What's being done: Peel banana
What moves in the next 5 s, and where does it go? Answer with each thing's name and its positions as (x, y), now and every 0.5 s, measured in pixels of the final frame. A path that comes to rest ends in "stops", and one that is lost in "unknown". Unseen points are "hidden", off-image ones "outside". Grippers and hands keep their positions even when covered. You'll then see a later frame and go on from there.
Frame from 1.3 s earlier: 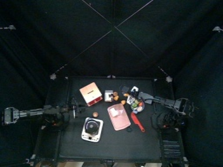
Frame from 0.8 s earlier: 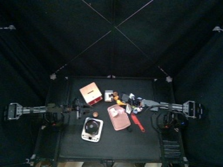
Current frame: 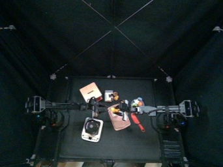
yellow banana: (115, 110) (114, 111) (113, 111) (113, 111) (113, 109) (113, 108) (114, 108) (114, 108) (113, 108) (112, 107) (111, 105)
robot's left gripper: (105, 109) (107, 110) (109, 111) (108, 111) (107, 110) (107, 108) (107, 107) (107, 106) (107, 106) stops
robot's right gripper: (116, 111) (115, 112) (114, 112) (114, 112) (114, 112) (114, 111) (115, 111) (116, 111) (118, 111) (113, 109) (109, 108)

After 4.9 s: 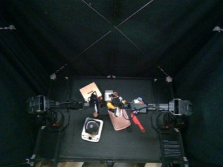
yellow banana: (111, 106) (111, 105) (112, 105) (111, 105) (110, 106) (110, 105) (111, 103) (113, 103) (113, 103) (112, 102) (111, 101)
robot's right gripper: (110, 108) (109, 107) (112, 106) (115, 106) (118, 107) (118, 109) (116, 108) (114, 104) (112, 103) (112, 104) (116, 104)

